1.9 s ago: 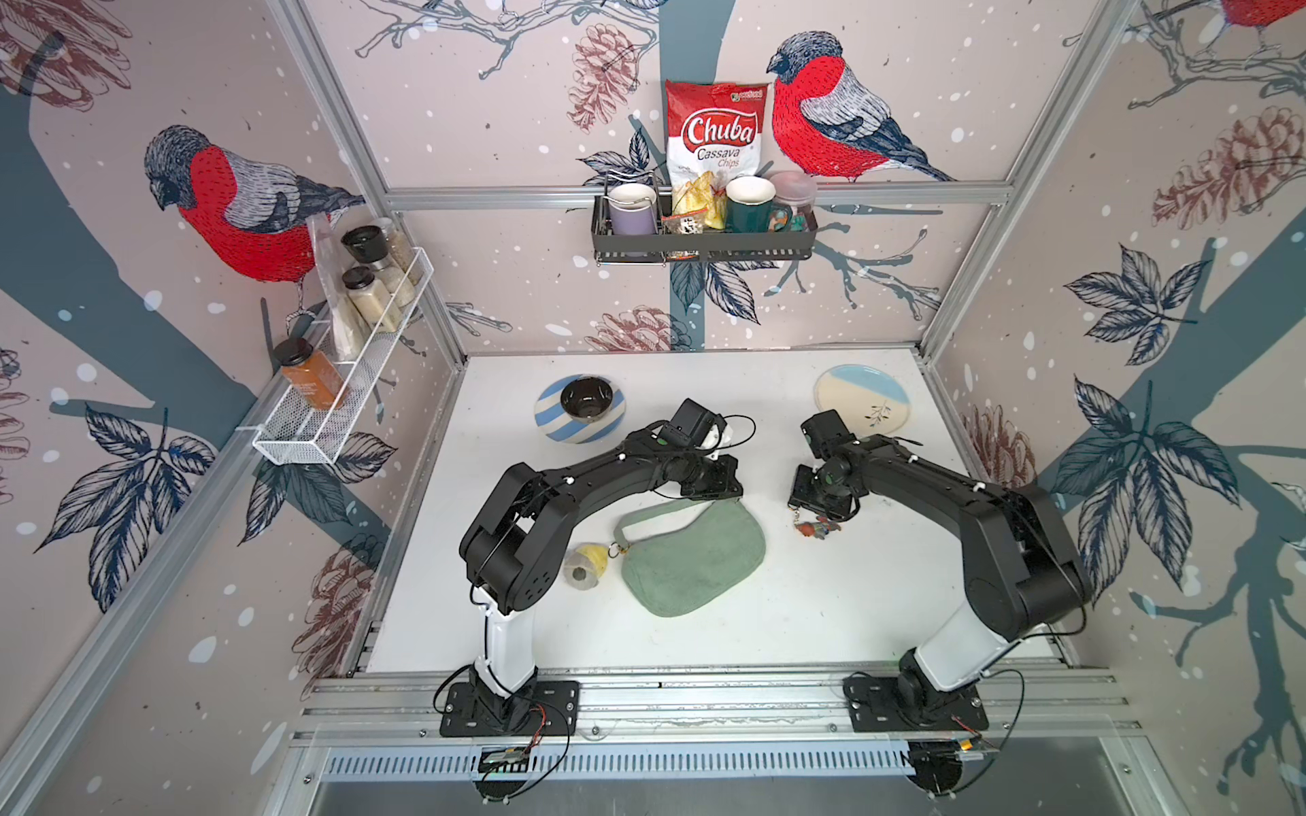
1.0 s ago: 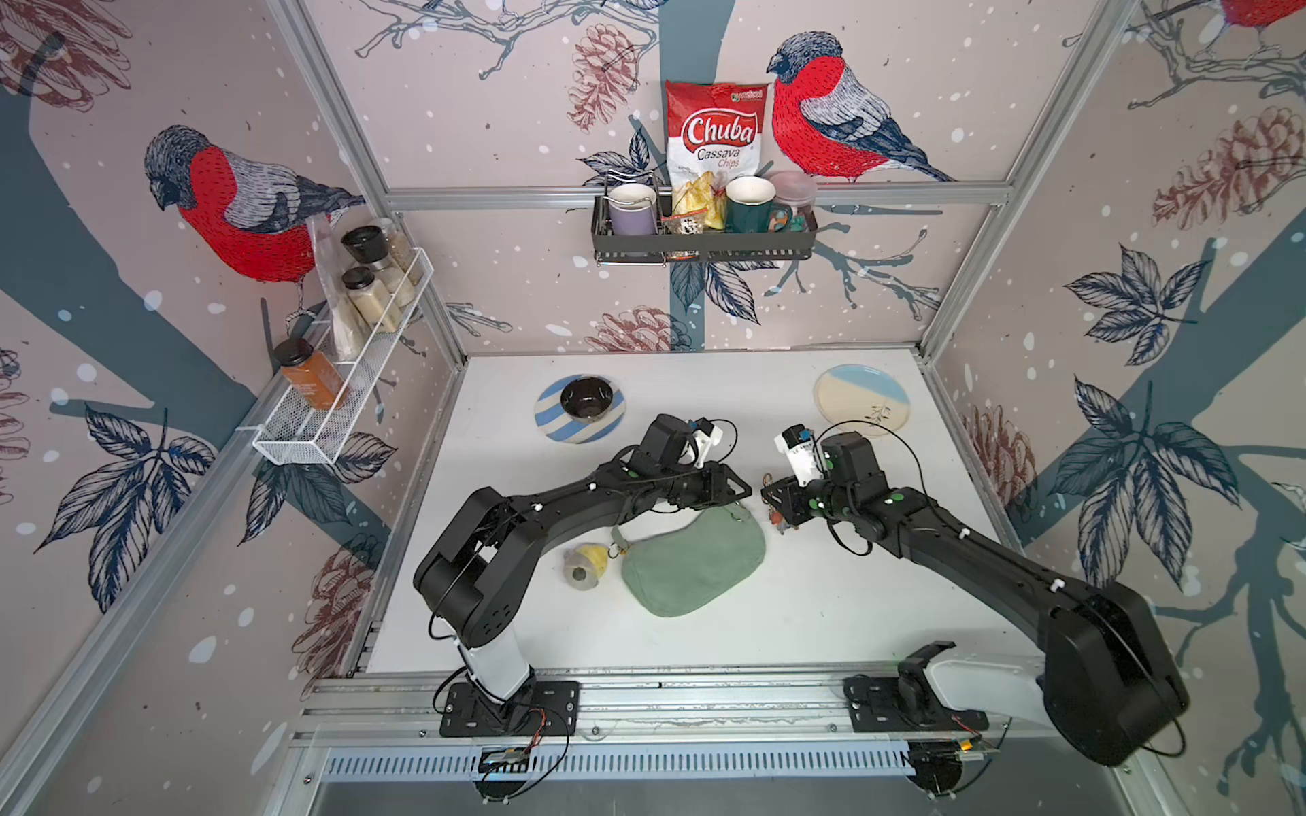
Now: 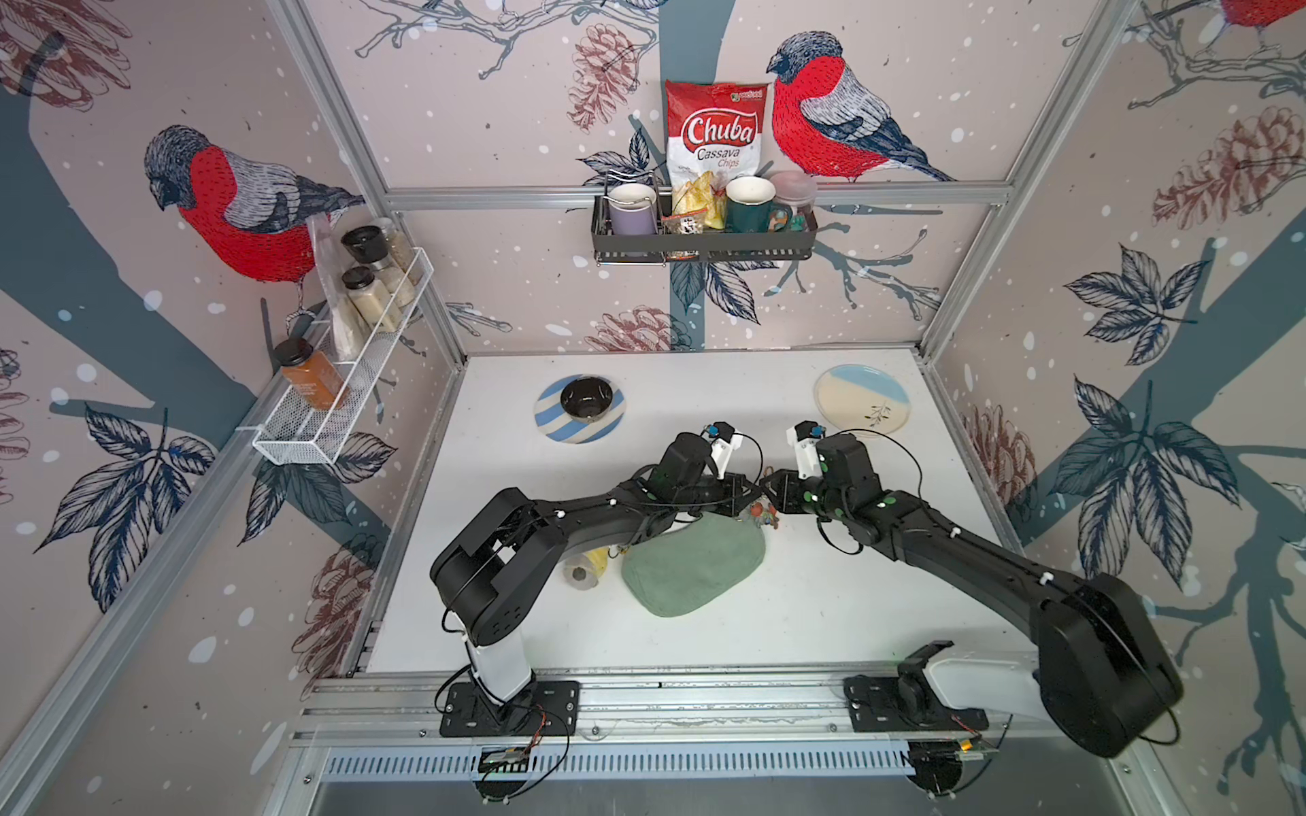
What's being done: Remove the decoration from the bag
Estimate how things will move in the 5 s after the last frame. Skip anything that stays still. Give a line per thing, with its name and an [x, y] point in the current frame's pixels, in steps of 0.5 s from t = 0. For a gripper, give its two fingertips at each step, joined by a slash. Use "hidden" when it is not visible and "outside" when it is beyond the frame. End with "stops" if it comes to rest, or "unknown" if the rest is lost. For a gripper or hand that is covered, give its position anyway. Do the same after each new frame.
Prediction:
small multicoloured keychain with clasp: [763, 510] [761, 506] [769, 505] [766, 501] [760, 508] [765, 506] [771, 499] [774, 496] [776, 500] [780, 505] [797, 519]
robot's left gripper: [761, 493]/[762, 493] [761, 493]/[762, 493] [768, 502]/[769, 502] [751, 481]/[764, 484] [766, 484]/[773, 487] [761, 480]/[771, 484] [775, 485]/[778, 486] [777, 485]/[778, 485] [775, 488]/[776, 488] [776, 488]/[777, 488] [781, 493]/[791, 496]
robot's right gripper: [758, 484]/[769, 484] [758, 483]/[782, 492] [753, 469]/[775, 480] [769, 473]/[787, 490] [768, 474]/[780, 489] [771, 471]/[781, 485] [772, 471]/[780, 484] [775, 470]/[782, 482] [772, 464]/[780, 478] [791, 461]/[806, 490] [806, 467]/[826, 500]

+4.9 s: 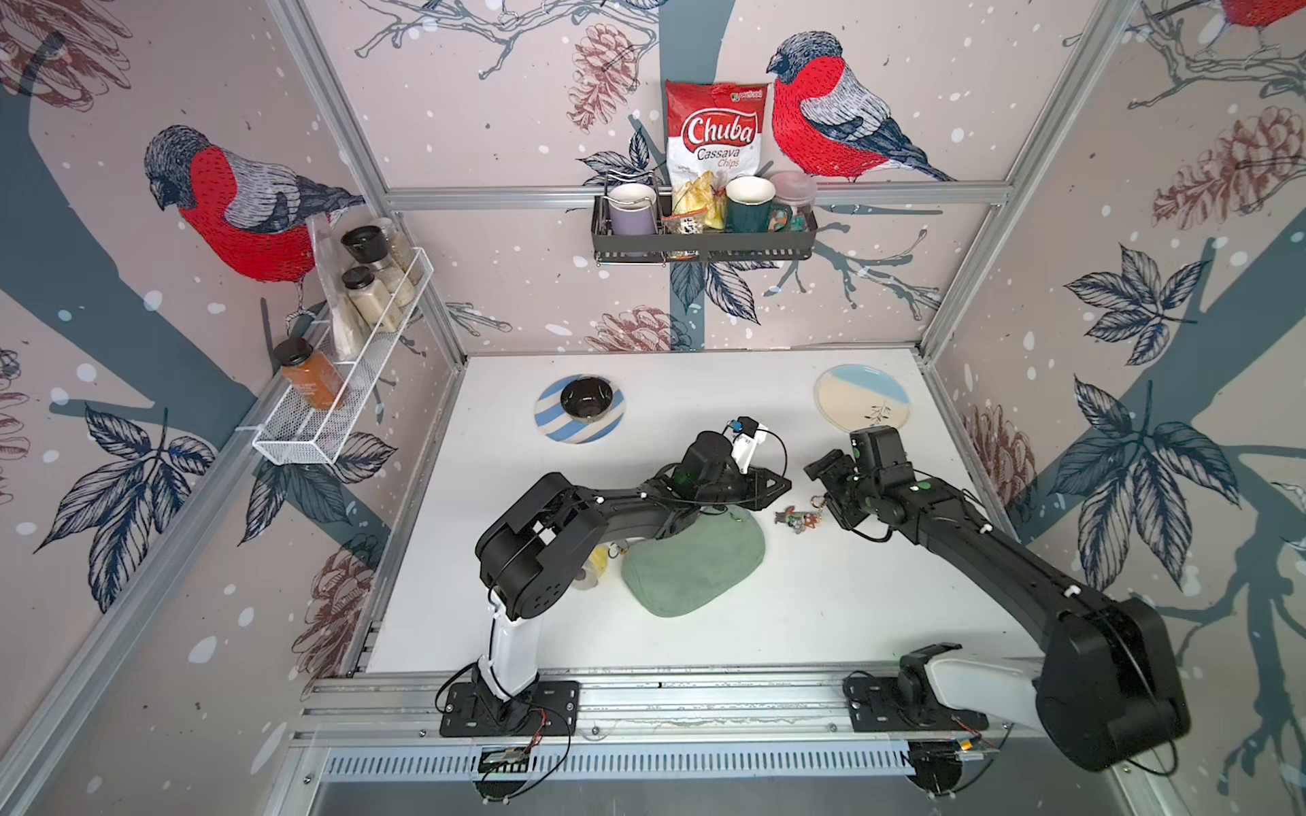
green fabric bag: [690, 557] [690, 557] [690, 557] [690, 557] [690, 557] [690, 557] [690, 557] [690, 557] [690, 557] [699, 545] [709, 534]
robot's left gripper: [784, 484]/[792, 486] [787, 499]/[798, 502] [801, 506]/[802, 506] [791, 502]/[792, 502] [789, 490]/[799, 492] [790, 490]/[794, 491] [795, 493]/[796, 493] [796, 488]/[797, 488] [787, 484]/[819, 491] [634, 491]/[674, 496] [599, 534]/[635, 535]
robot's right gripper: [807, 469]/[828, 502] [790, 467]/[811, 498] [785, 463]/[803, 491] [782, 466]/[801, 493] [781, 464]/[803, 488] [779, 464]/[801, 489] [767, 472]/[792, 499] [820, 457]/[845, 488] [835, 453]/[860, 482] [731, 508]/[767, 502] [748, 502]/[776, 497]

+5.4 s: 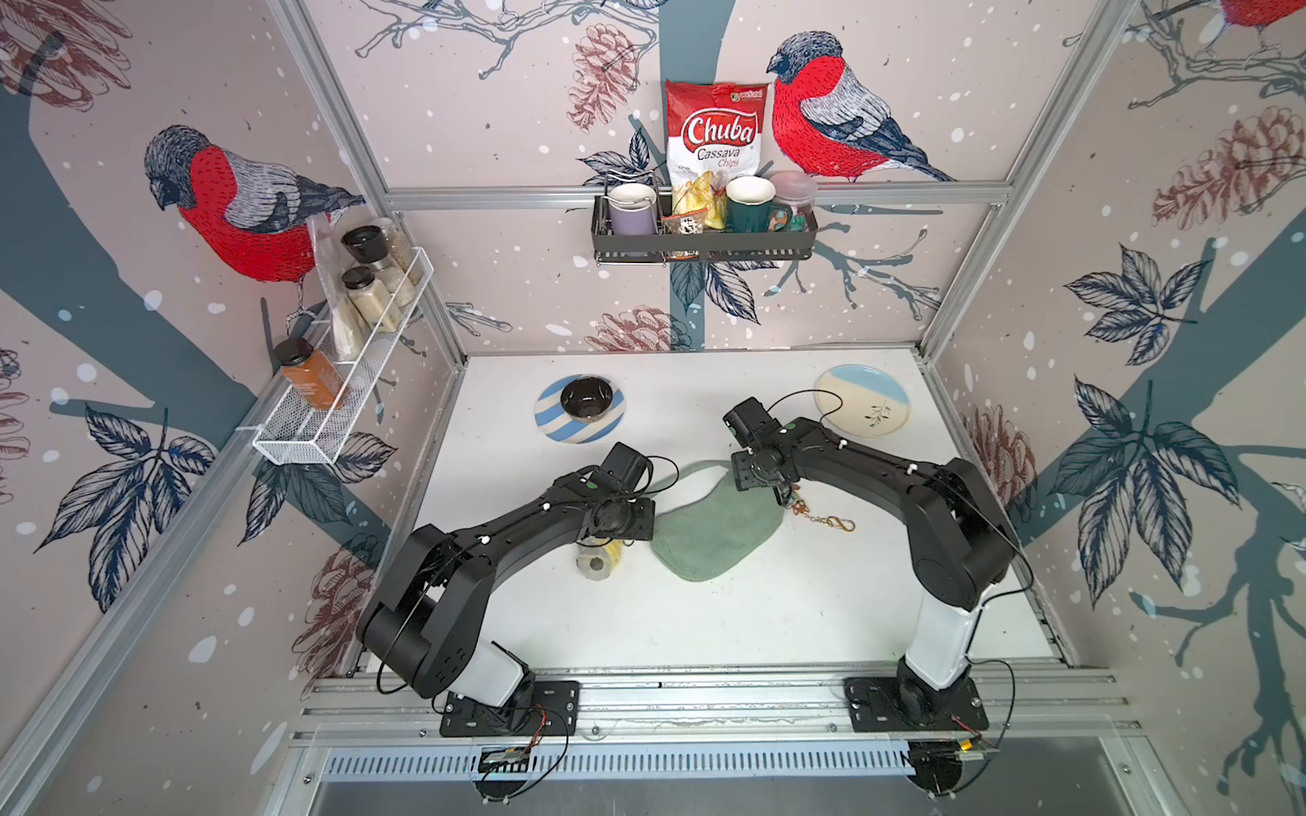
green fabric bag: [716, 524] [716, 524] [716, 524] [719, 522] [724, 518] [728, 506] [731, 502] [743, 502] stops
small multicoloured keychain with clasp: [820, 516] [820, 516] [820, 516] hidden hidden hidden [822, 488] stops
yellow and grey plush charm: [596, 557] [596, 557] [596, 557] [612, 549] [639, 535] [682, 516] [684, 516] [684, 512] [684, 519] stops
robot's left gripper: [622, 524]/[651, 525] [640, 524]/[653, 526] [630, 521]/[643, 525] [634, 529]/[642, 532] [665, 512]/[666, 512] [696, 487]/[697, 487] [698, 485]/[699, 485] [701, 487]/[702, 486] [697, 487]/[705, 480] [681, 485]/[694, 476] [679, 493]/[694, 487]
robot's right gripper: [743, 475]/[777, 470] [733, 473]/[767, 468] [727, 484]/[761, 478] [726, 483]/[759, 477] [724, 499]/[751, 495] [692, 522]/[704, 516] [692, 502]/[705, 495] [685, 500]/[693, 495] [698, 499]/[699, 499] [694, 511]/[695, 510] [697, 511]/[698, 510]

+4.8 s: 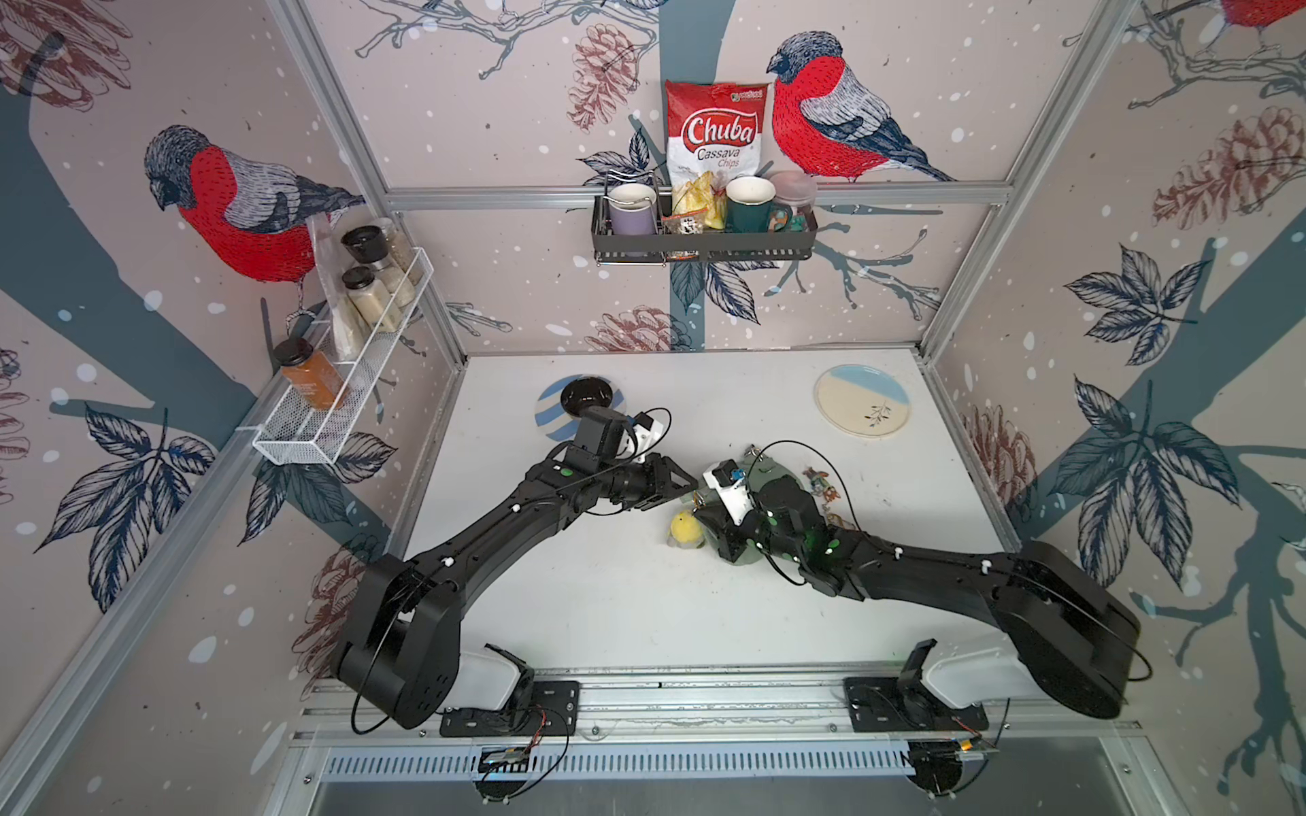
robot's right gripper: [696, 512]/[697, 511] [694, 500]/[694, 499] [704, 524]/[704, 524] [703, 529]/[703, 529] [705, 528]/[706, 527] [712, 517]/[722, 511] [709, 506]/[724, 490] [701, 501]/[712, 489] [699, 498]/[709, 487] [710, 494]/[722, 483] [704, 508]/[720, 493]

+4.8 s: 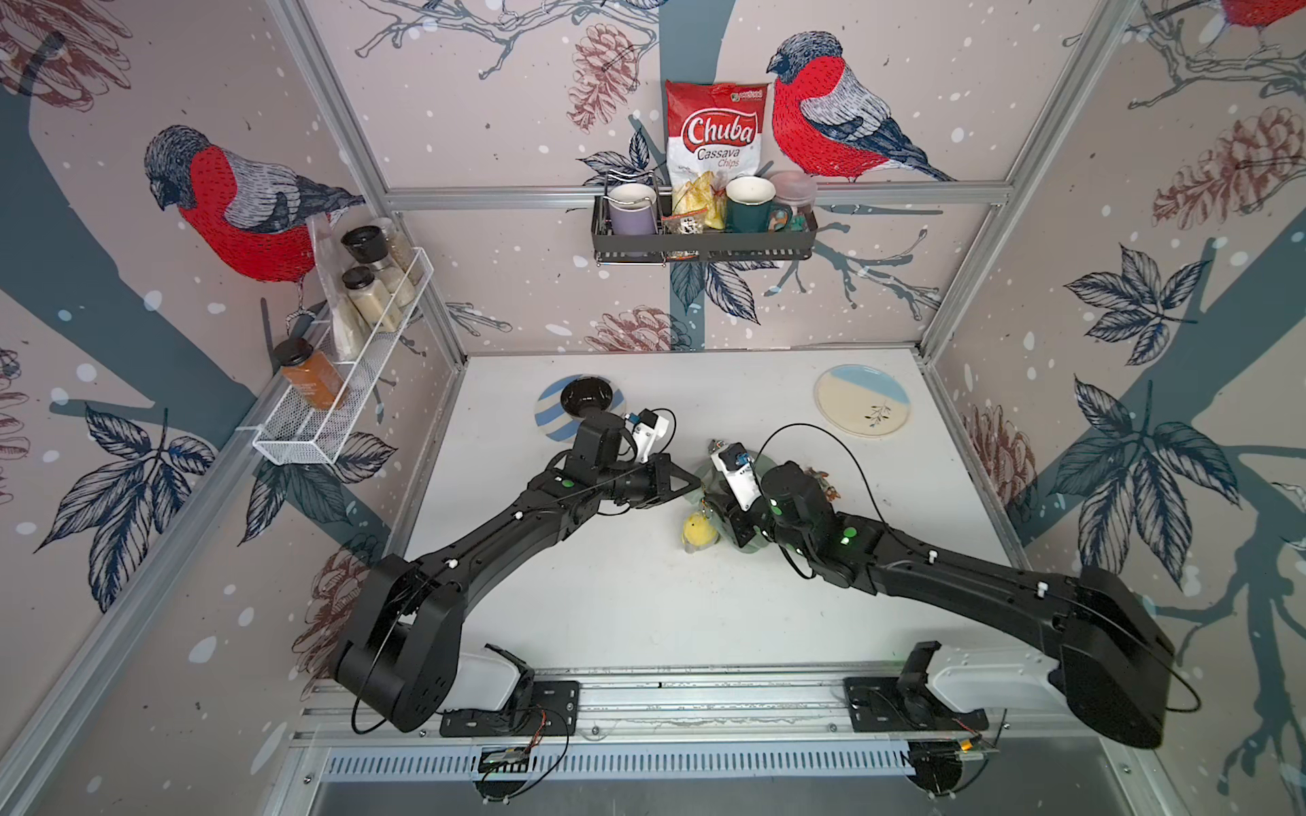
robot's left gripper: [699, 483]/[699, 483] [700, 483]/[701, 483] [700, 480]/[701, 480] [692, 478]/[702, 474] [693, 490]/[704, 489] [694, 482]/[695, 482] [694, 492]/[695, 492] [692, 494]/[694, 494] [689, 488]/[690, 488] [686, 487]/[696, 486] [685, 506]/[696, 501]
robot's right gripper: [705, 498]/[719, 486] [703, 503]/[715, 492] [699, 497]/[704, 494] [699, 495]/[706, 491] [699, 493]/[705, 488] [706, 496]/[712, 490] [708, 510]/[713, 504] [703, 506]/[709, 501] [697, 503]/[703, 499] [702, 520]/[707, 513] [708, 525]/[712, 517]

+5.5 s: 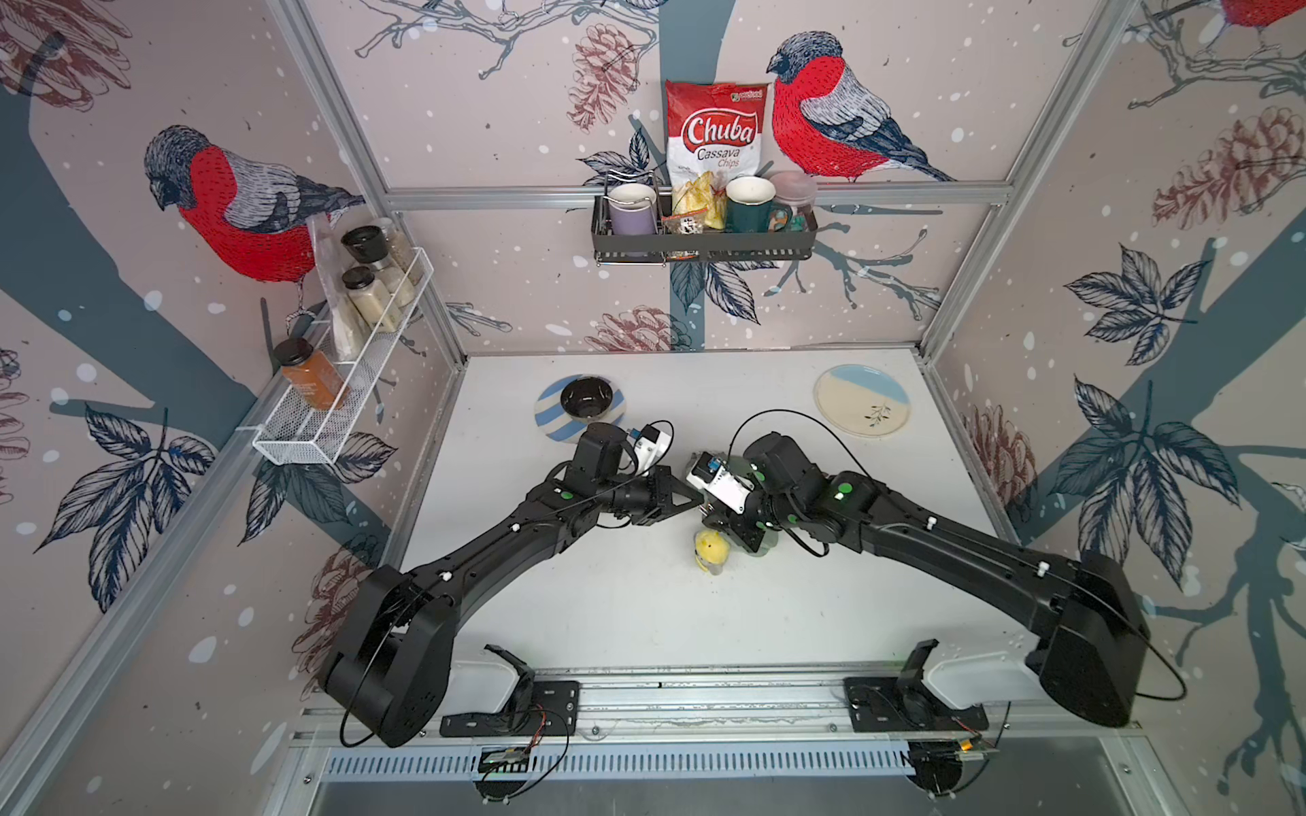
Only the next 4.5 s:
robot's left gripper: [700, 500]/[702, 499] [696, 499]/[697, 498] [701, 496]/[702, 495] [701, 493]/[702, 492] [700, 492]/[701, 491] [699, 490]/[700, 490] [679, 476]/[689, 469] [688, 484]/[705, 479] [700, 497]/[707, 494] [693, 508]/[706, 507]

